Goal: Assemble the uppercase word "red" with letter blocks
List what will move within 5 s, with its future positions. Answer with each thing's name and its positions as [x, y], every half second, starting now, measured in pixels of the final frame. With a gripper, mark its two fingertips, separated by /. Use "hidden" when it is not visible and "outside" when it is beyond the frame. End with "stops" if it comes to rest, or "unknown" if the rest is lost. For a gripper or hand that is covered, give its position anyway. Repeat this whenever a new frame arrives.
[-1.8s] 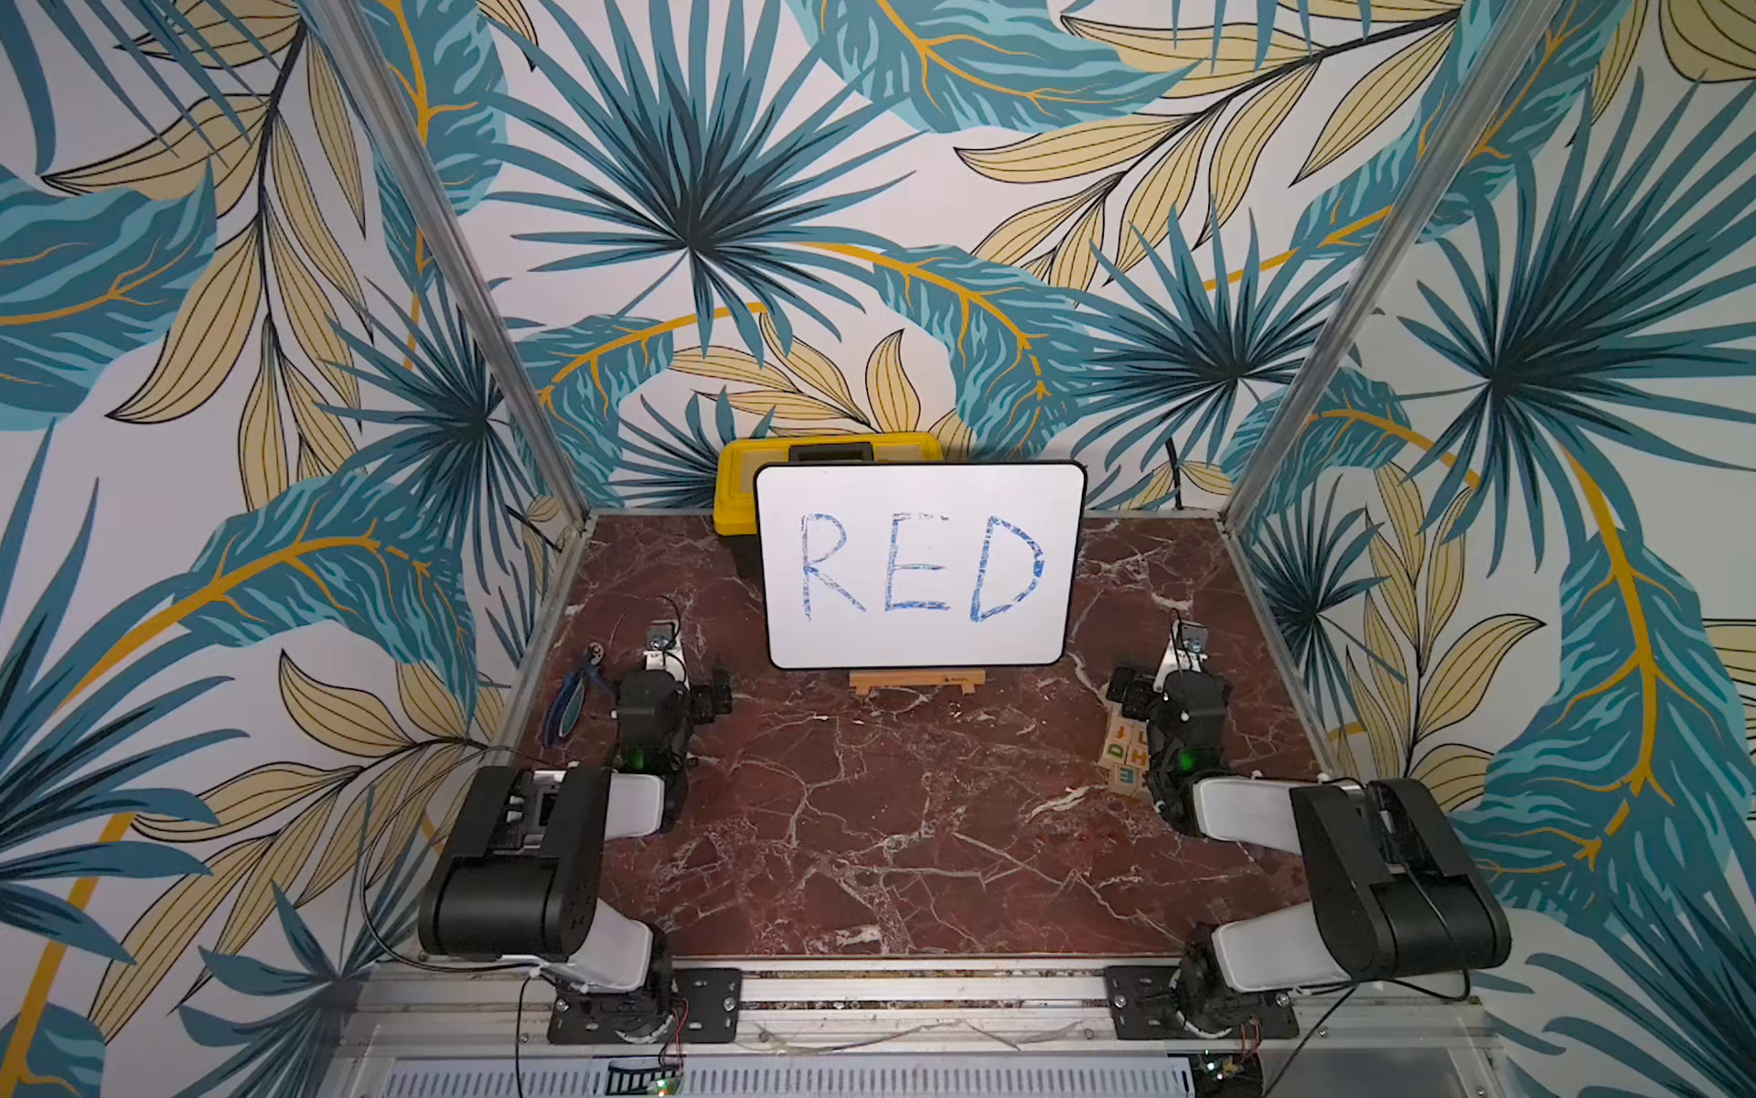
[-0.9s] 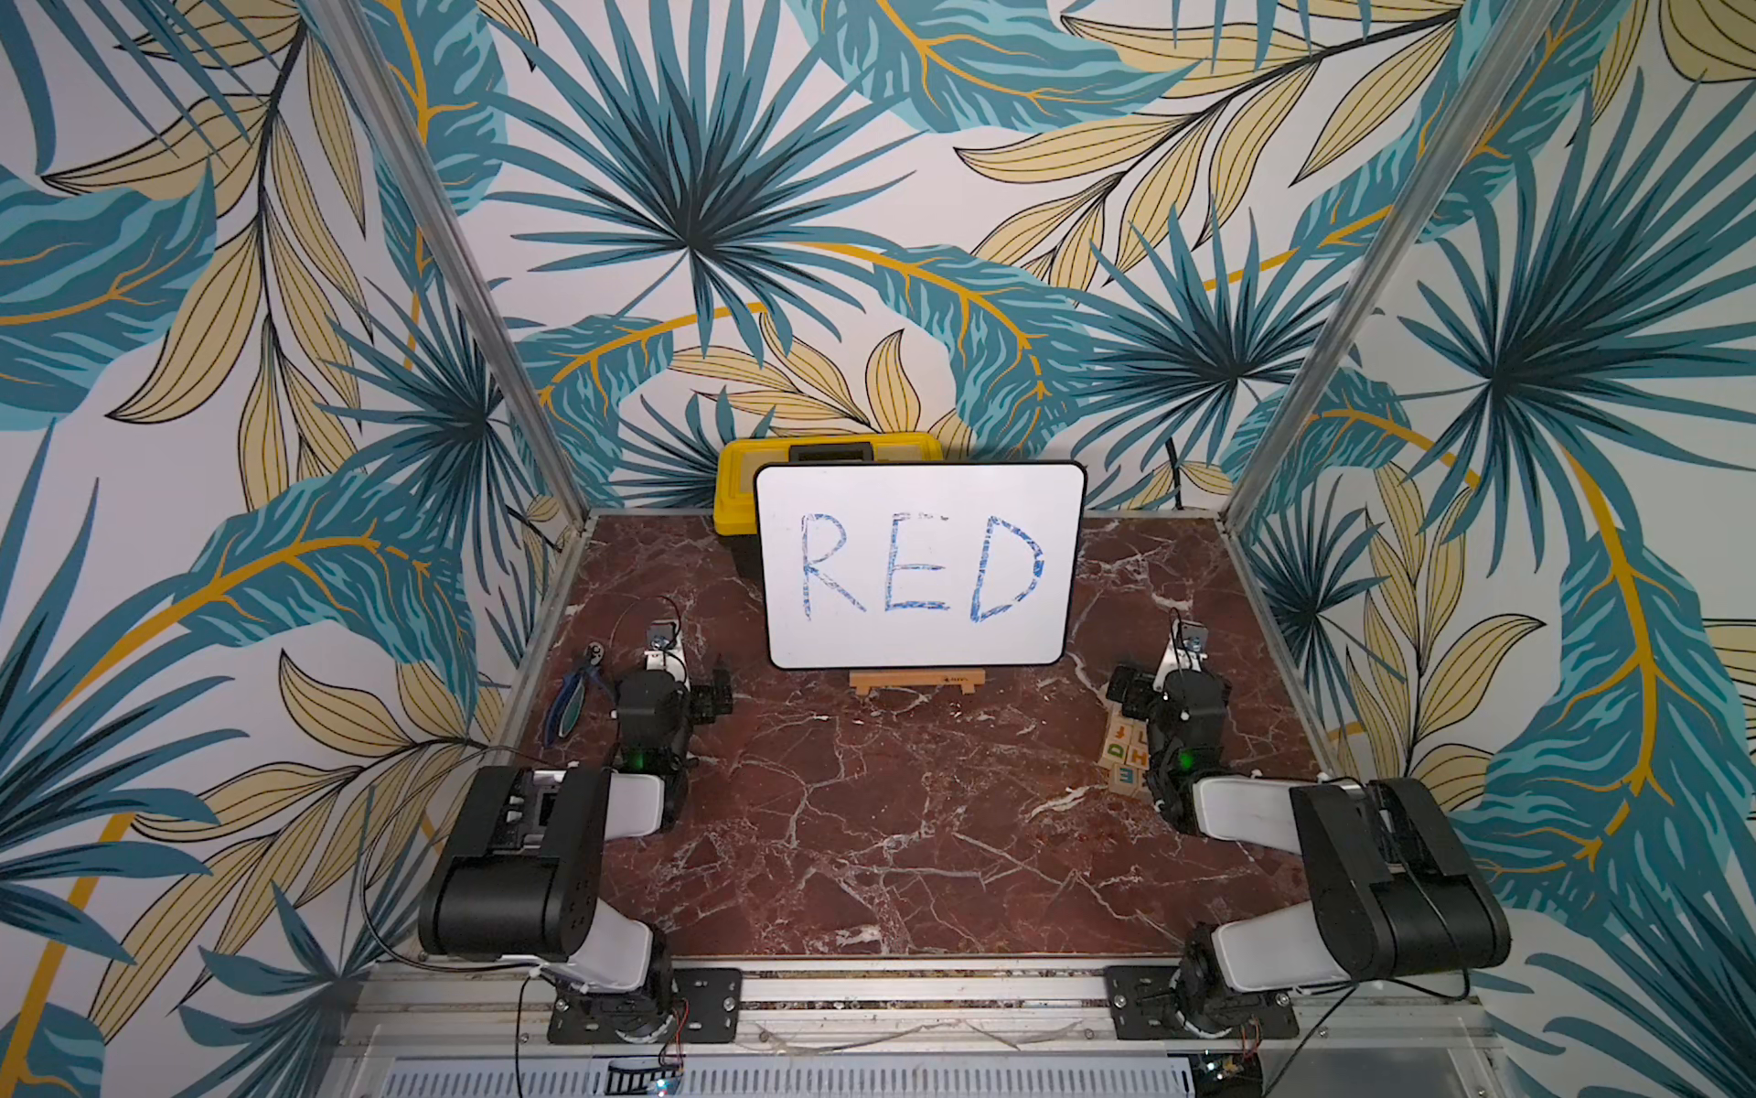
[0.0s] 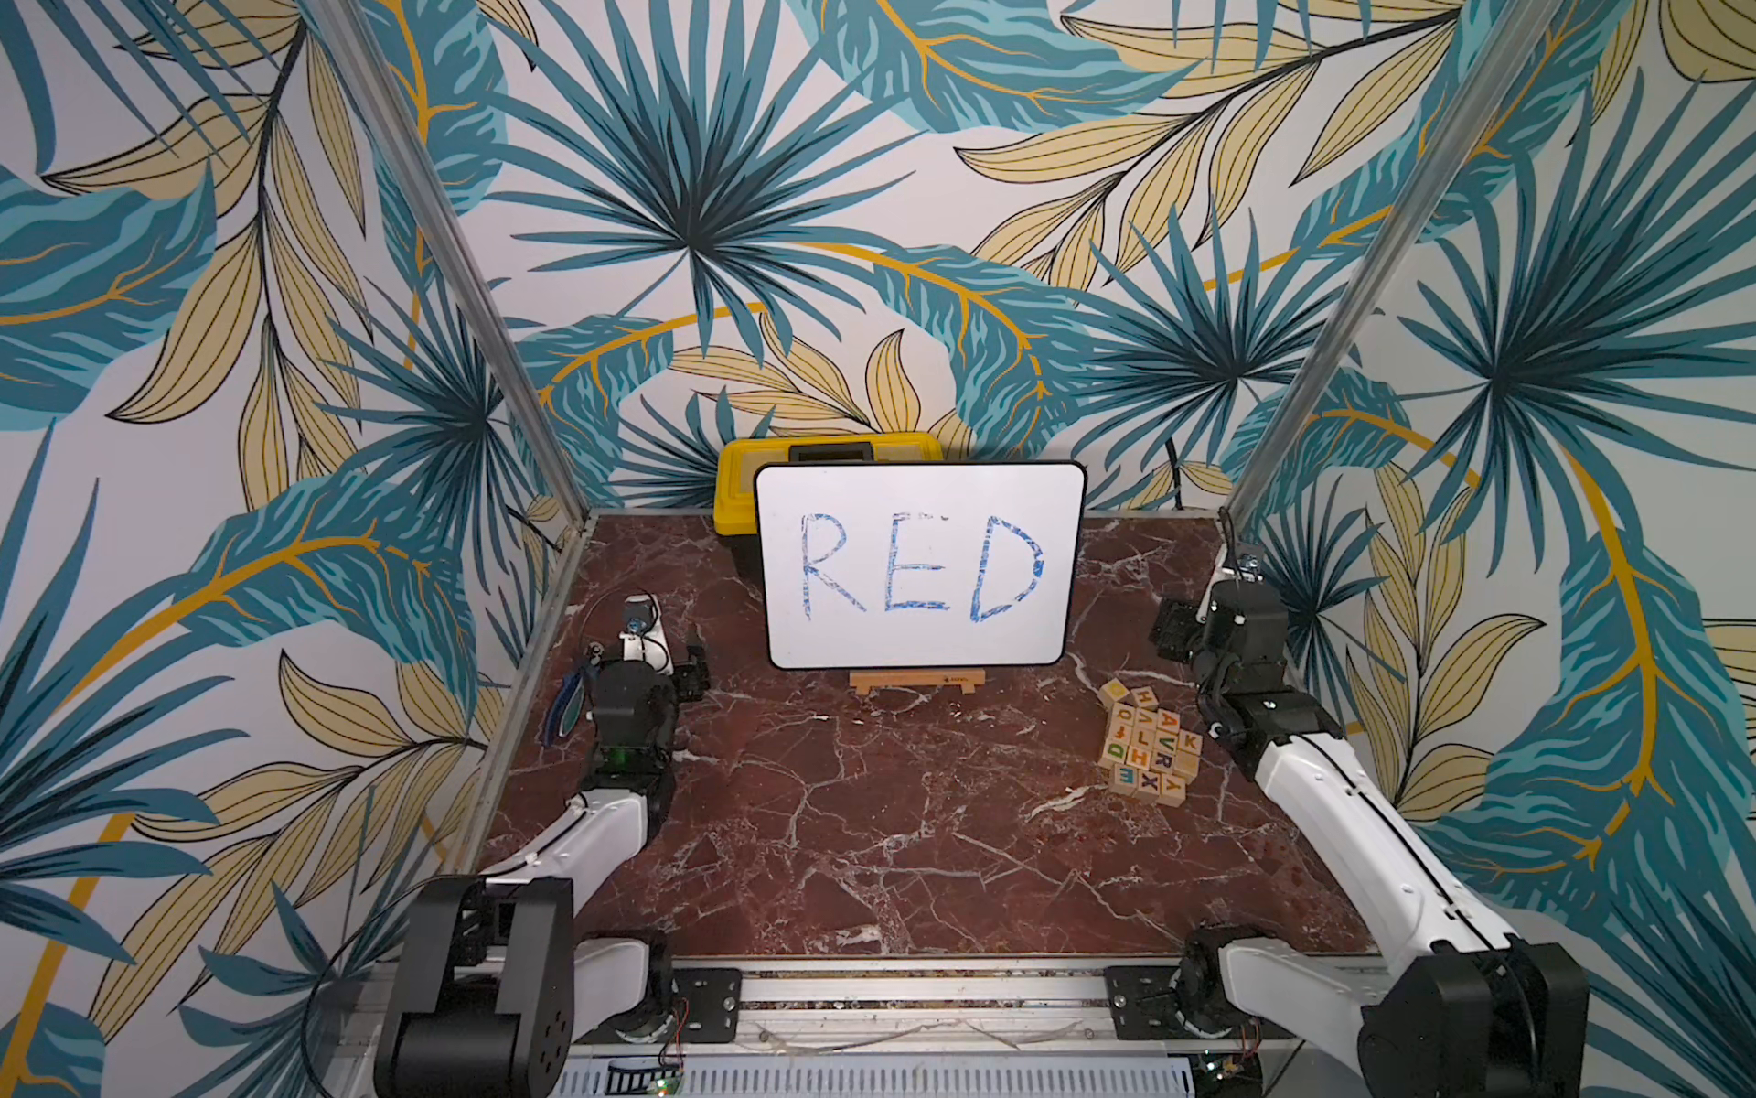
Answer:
robot's left gripper: [639, 632]/[695, 628] [671, 639]/[724, 634] [754, 653]/[804, 660] [806, 651]/[853, 666] stops
robot's right gripper: [1169, 598]/[1228, 612] [1154, 658]/[1210, 672] [1129, 693]/[1178, 704] [1148, 693]/[1192, 709] [1161, 704]/[1199, 720] [1158, 734]/[1187, 750] [1148, 749]/[1174, 764] [1149, 746]/[1175, 762] [1155, 750]/[1183, 768] stops

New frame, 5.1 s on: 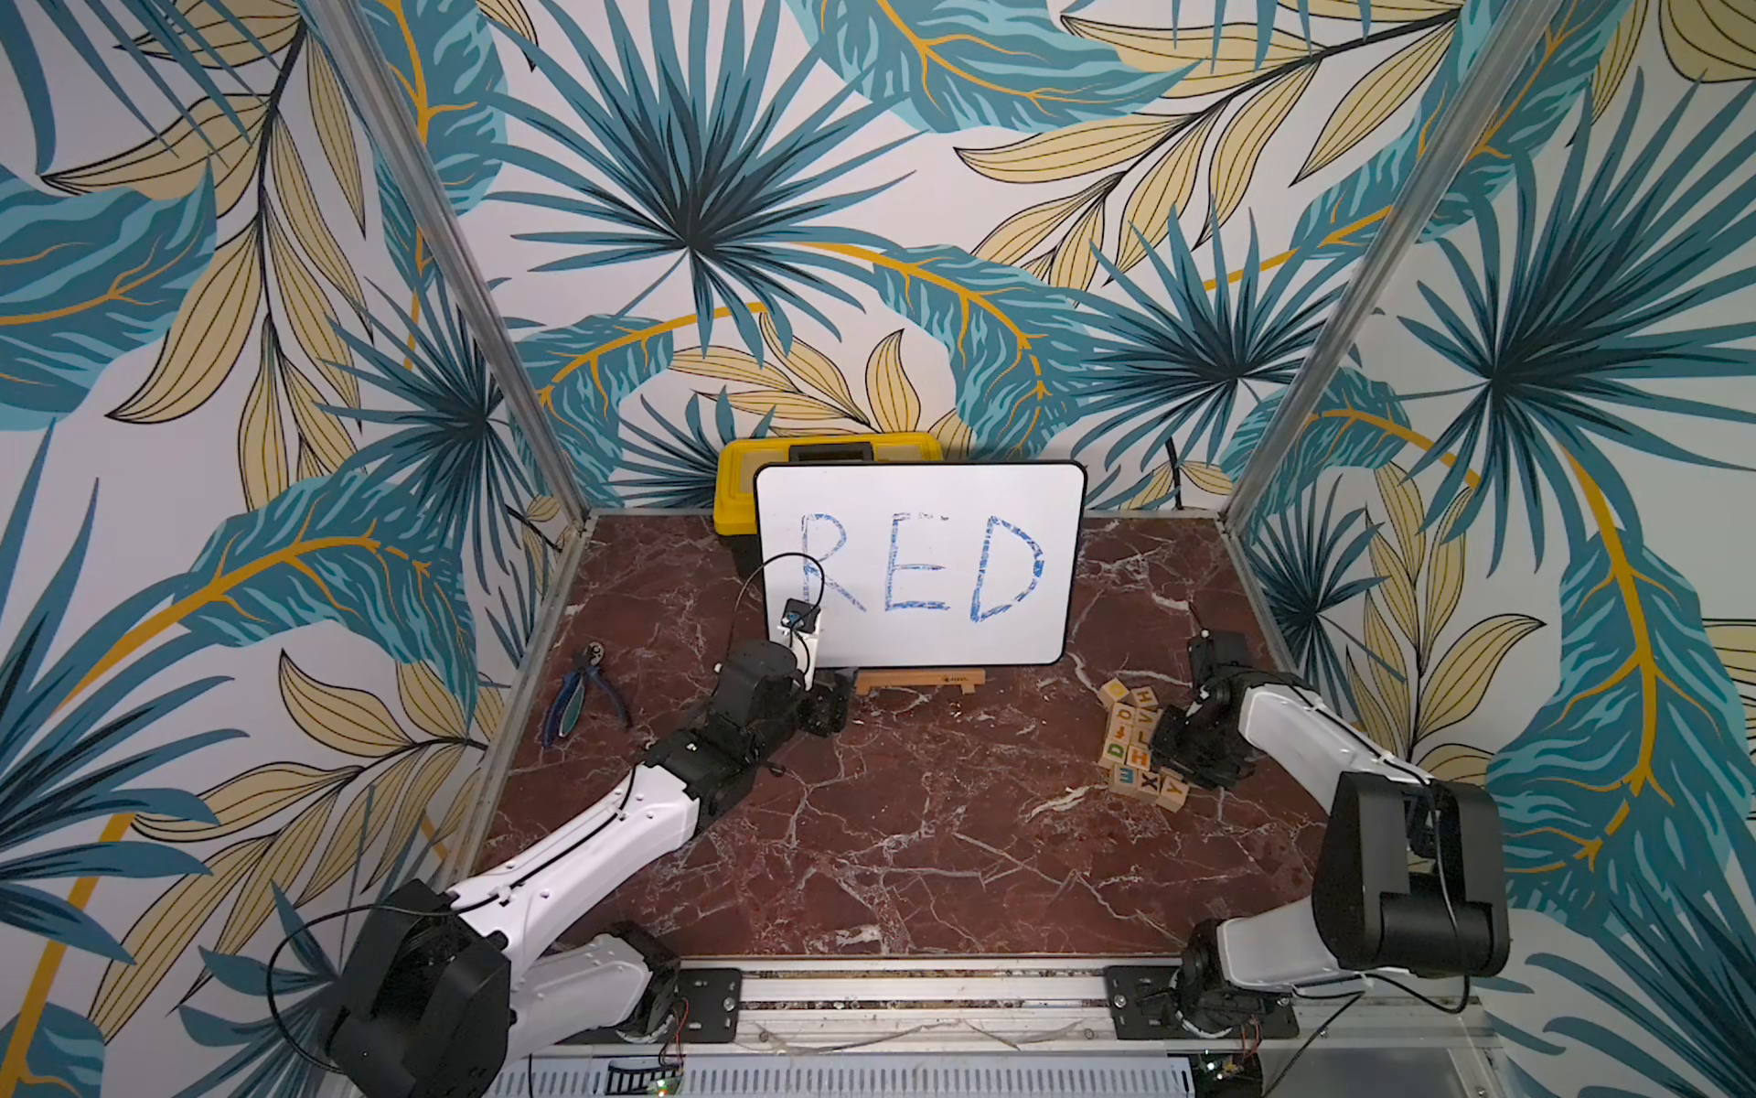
robot's left gripper: [806, 656]/[855, 671] [806, 655]/[854, 671] [795, 652]/[844, 666] [755, 663]/[805, 666] [717, 679]/[765, 670] [686, 701]/[730, 684] [669, 711]/[712, 690] [661, 720]/[703, 697] stops
robot's right gripper: [1161, 763]/[1184, 776] [1163, 763]/[1182, 773] [1164, 736]/[1184, 745] [1062, 696]/[1082, 694] [963, 712]/[979, 702] [908, 738]/[918, 723] [868, 768]/[871, 749] [842, 776]/[842, 757] stops

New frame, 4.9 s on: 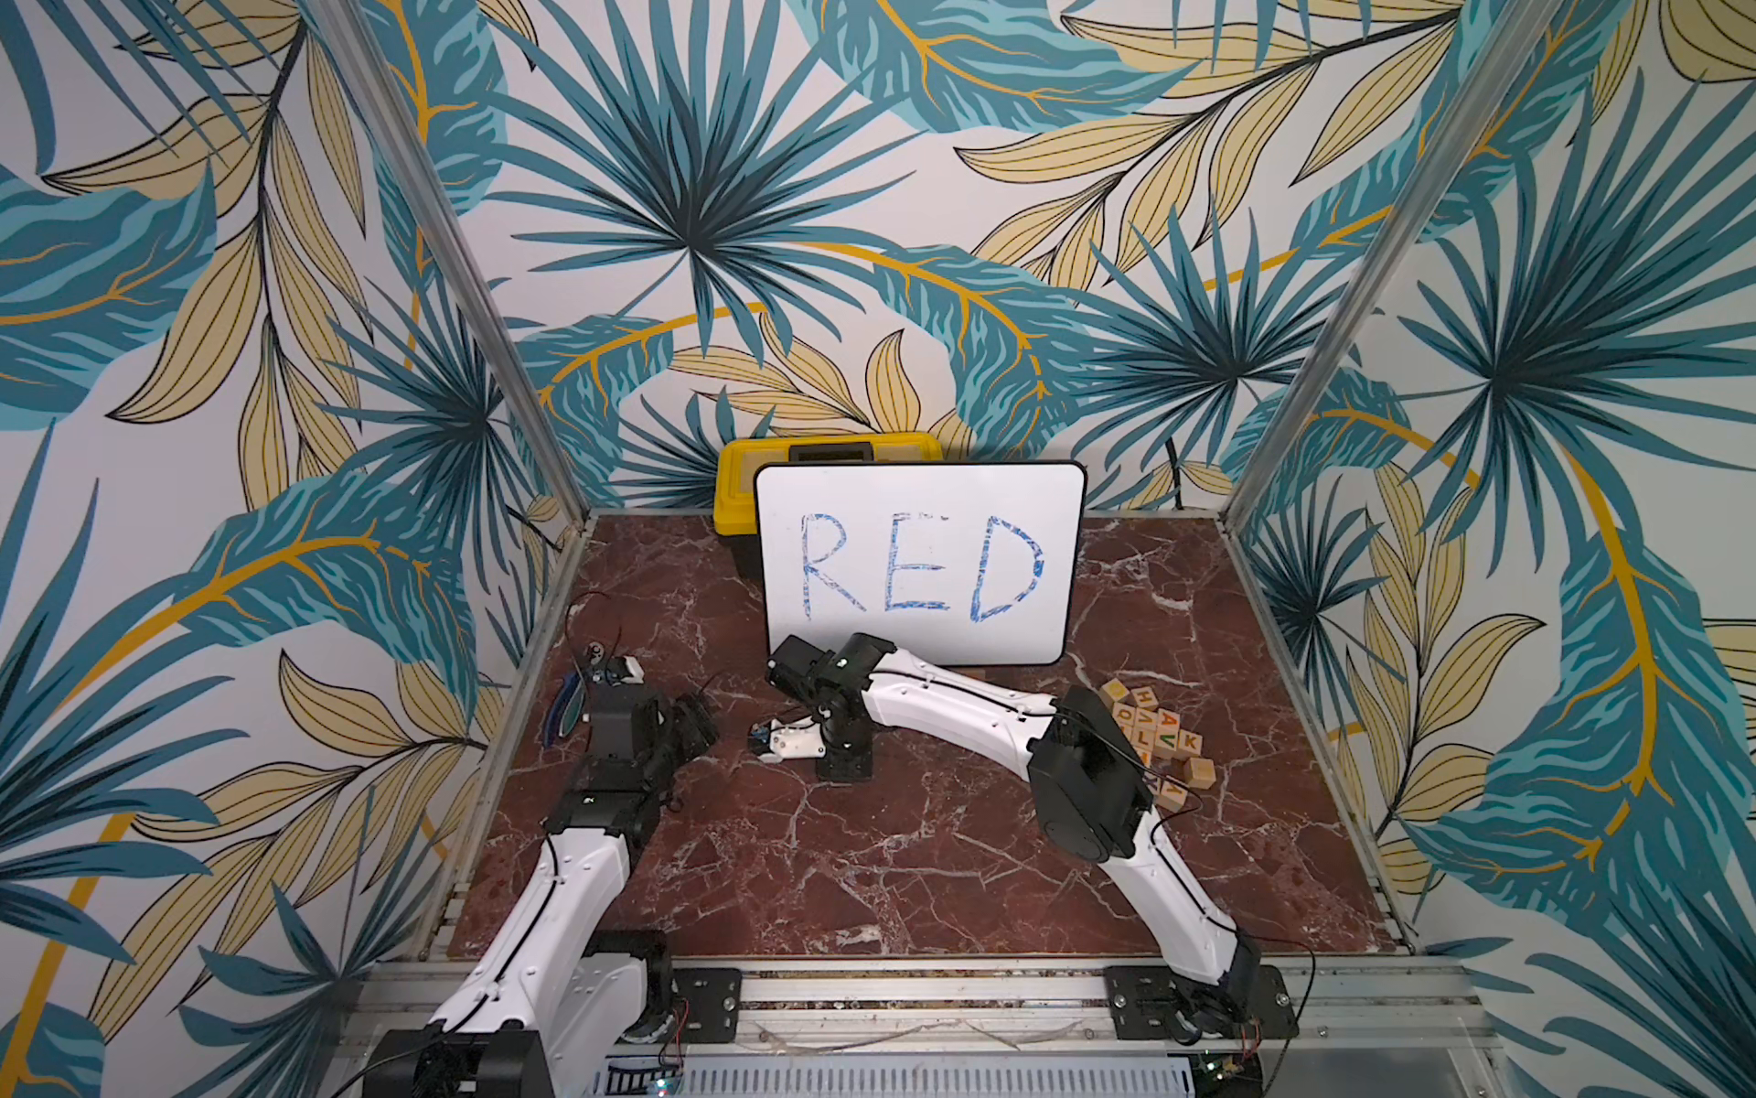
robot's left gripper: [662, 724]/[703, 701] [663, 725]/[704, 702] [663, 725]/[704, 702] [667, 723]/[709, 702] [710, 716]/[754, 706] [760, 691]/[805, 693] stops
robot's right gripper: [839, 780]/[840, 758] [837, 780]/[838, 756] [834, 781]/[836, 753] [840, 748]/[847, 720] [965, 716]/[986, 698] [1062, 724]/[1091, 723] [1132, 768]/[1160, 776] [1121, 768]/[1146, 776] stops

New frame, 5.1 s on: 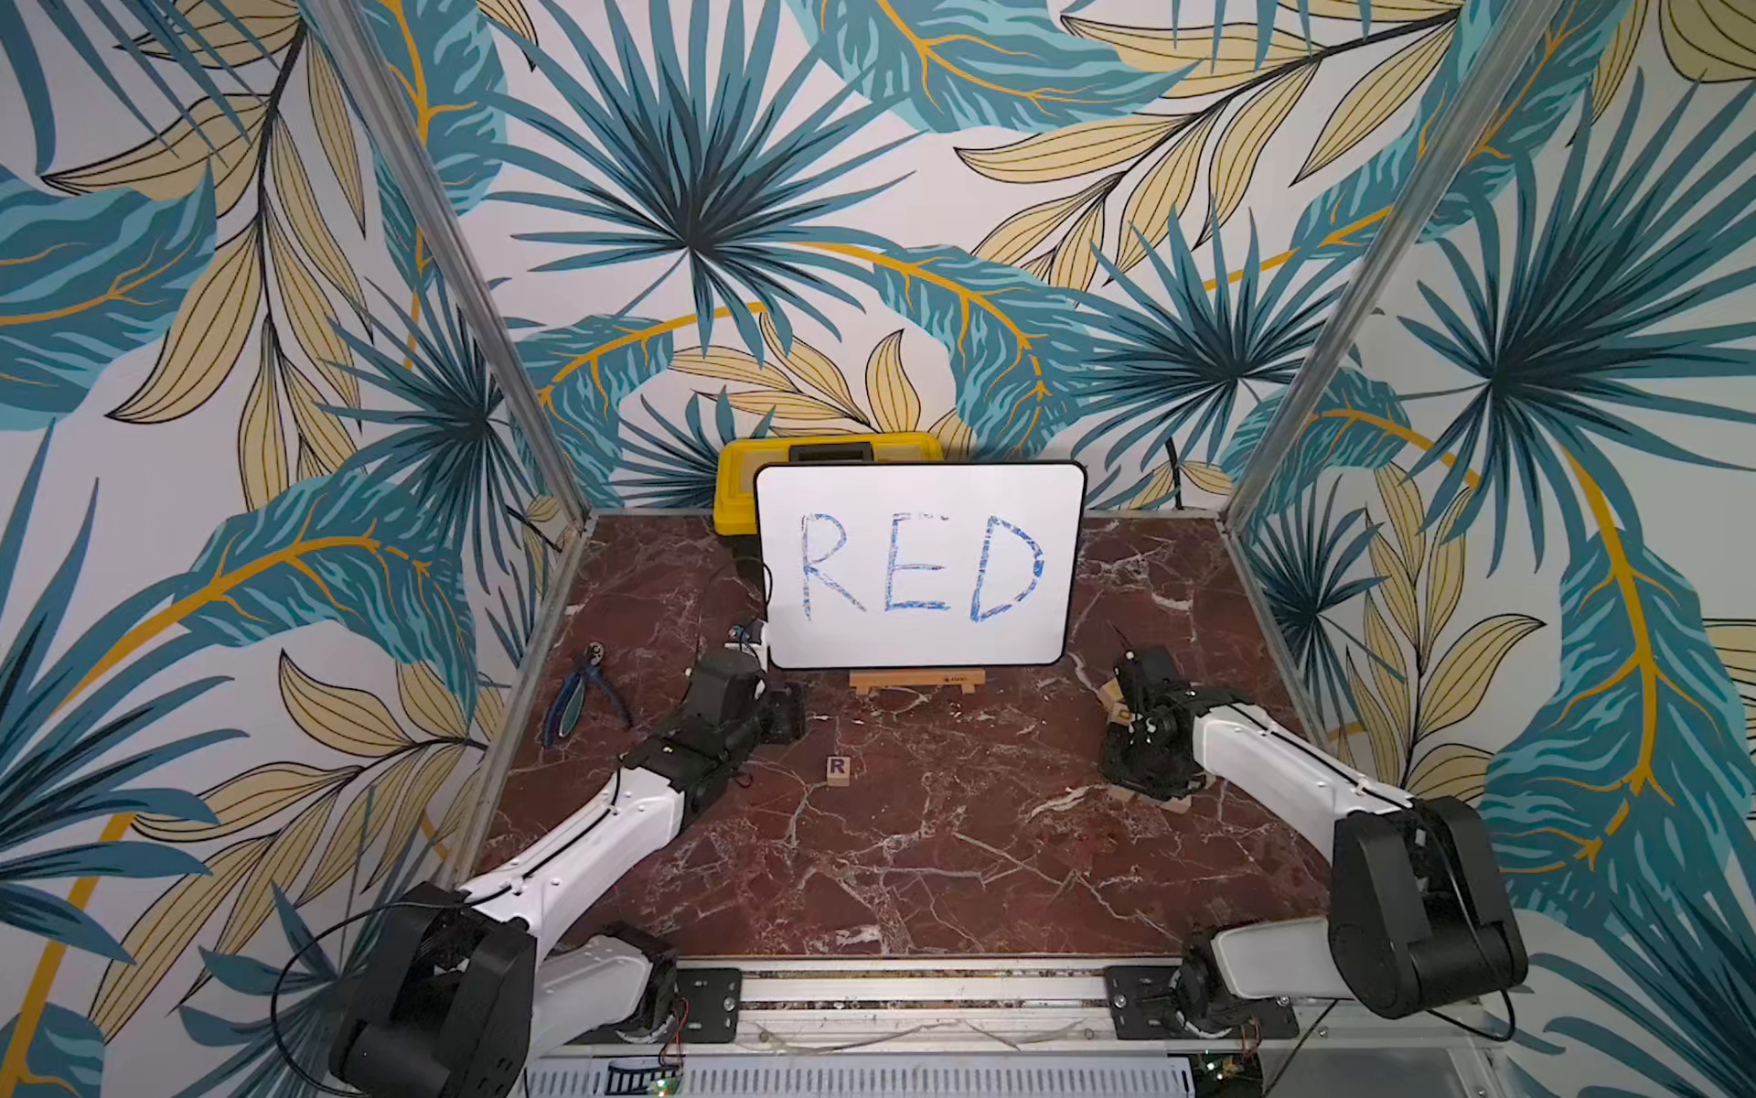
wooden block with blue E: [1125, 777] [1125, 777] [1125, 777] hidden hidden hidden hidden hidden hidden hidden [895, 774]
robot's left gripper: [761, 687]/[807, 689] [761, 687]/[807, 690] [758, 686]/[804, 688] [755, 685]/[802, 686] [726, 683]/[772, 677] [716, 689]/[761, 681] stops
robot's right gripper: [1111, 775]/[1137, 784] [1110, 781]/[1140, 790] [1115, 783]/[1136, 790] [1078, 753]/[1099, 752] [1013, 738]/[1029, 725] [954, 759]/[959, 740] [928, 774]/[925, 754] [907, 777]/[904, 758] [896, 785]/[893, 760] [891, 783]/[889, 747] [884, 754]/[899, 733]

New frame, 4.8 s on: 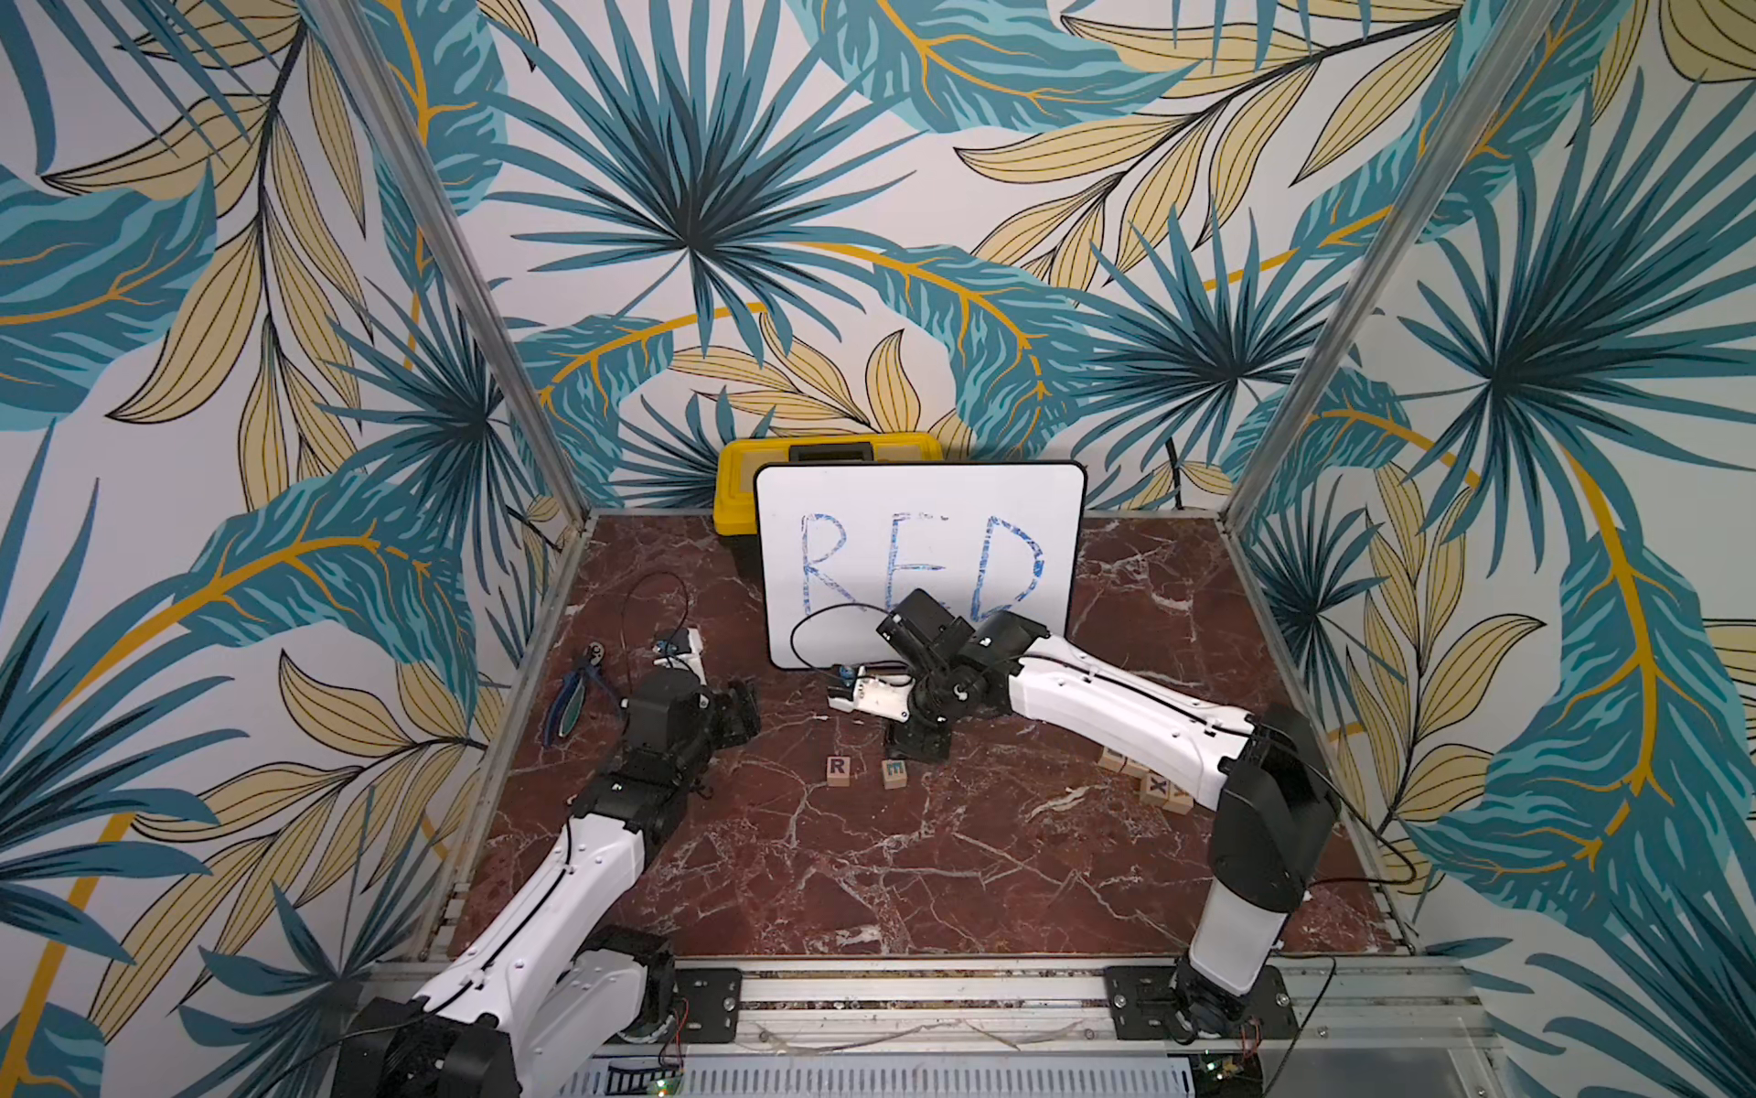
robot's right gripper: [889, 756]/[895, 725] [884, 757]/[906, 746] [884, 769]/[911, 761] [881, 772]/[908, 765] [889, 777]/[908, 771] [891, 772]/[905, 759] [897, 781]/[902, 762] stops

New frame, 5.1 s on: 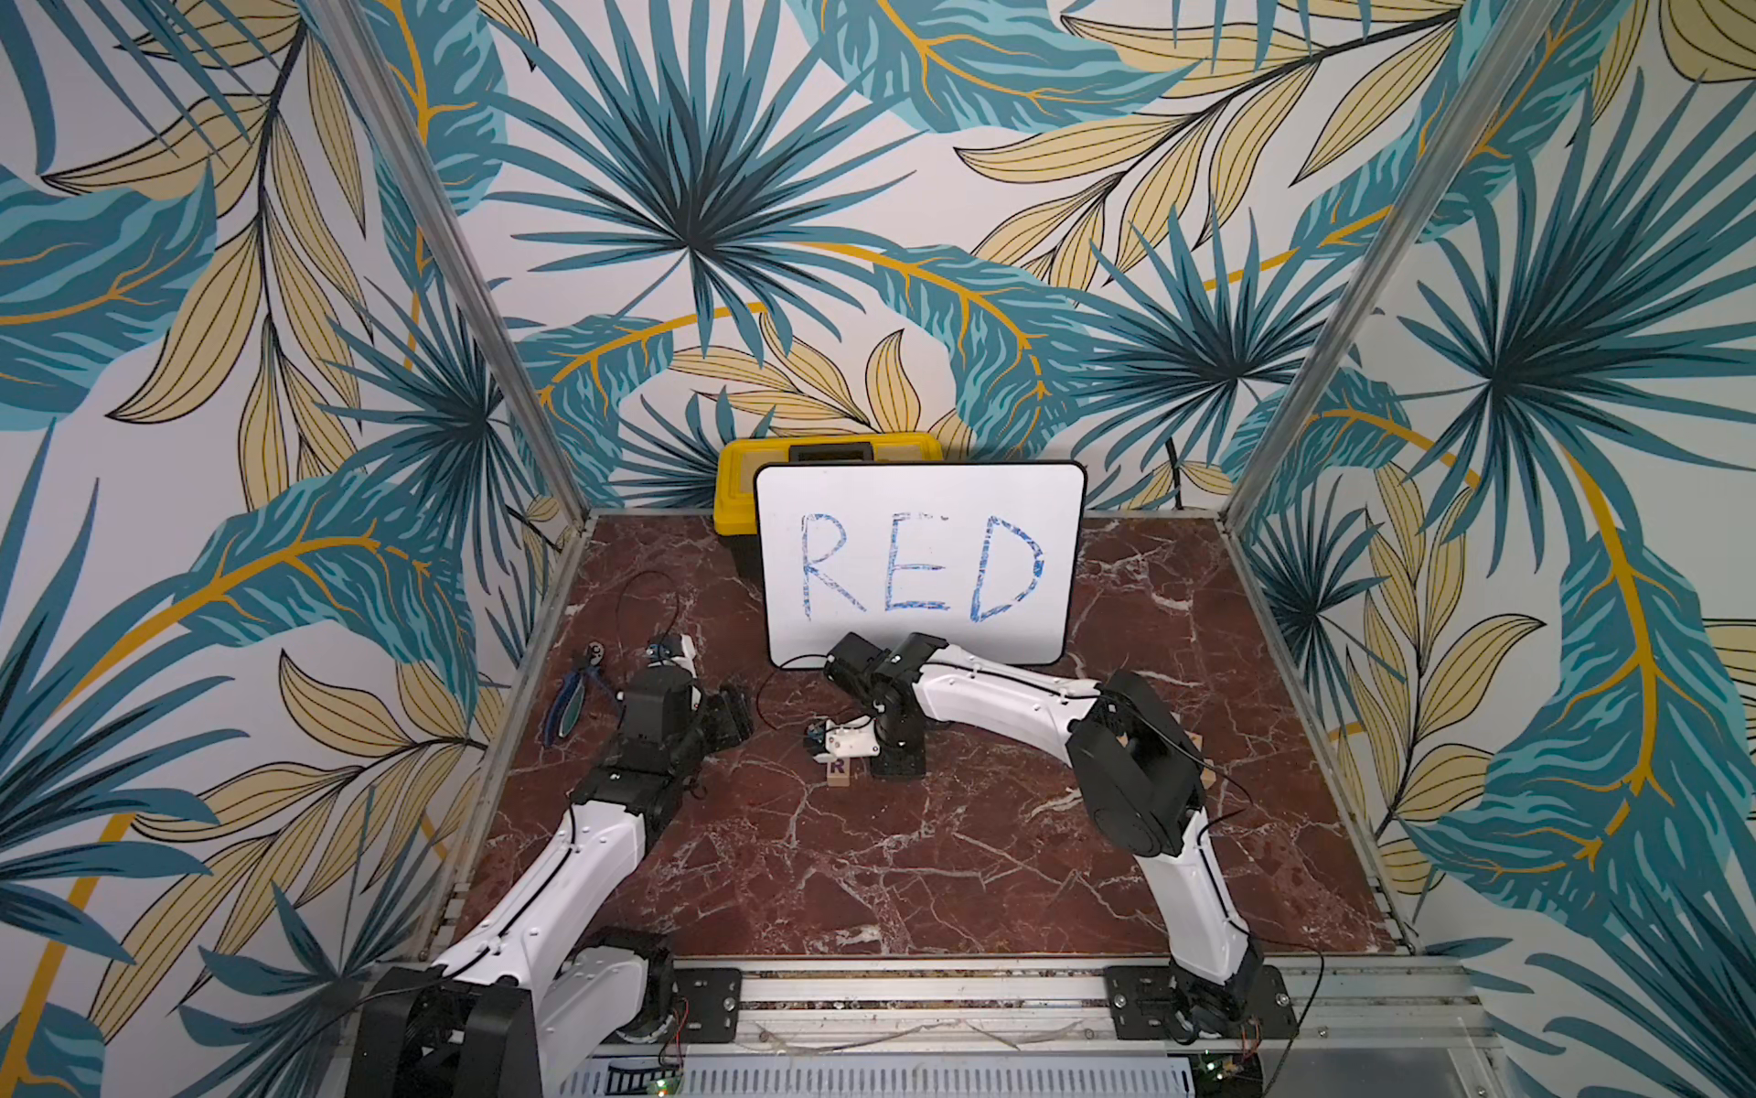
robot's left gripper: [703, 703]/[746, 691] [704, 703]/[747, 691] [704, 703]/[747, 691] [705, 703]/[748, 691] [710, 698]/[752, 687] [746, 696]/[790, 695] [751, 692]/[795, 693] [753, 691]/[797, 692] [731, 679]/[776, 676] stops
robot's right gripper: [892, 778]/[891, 759] [892, 782]/[892, 758] [890, 779]/[889, 753] [893, 755]/[895, 727] [947, 682]/[968, 661] [1041, 690]/[1090, 681] [1078, 688]/[1151, 696] [1117, 694]/[1176, 708] [1170, 692]/[1229, 709] [1126, 727]/[1164, 741] [1092, 732]/[1126, 747]

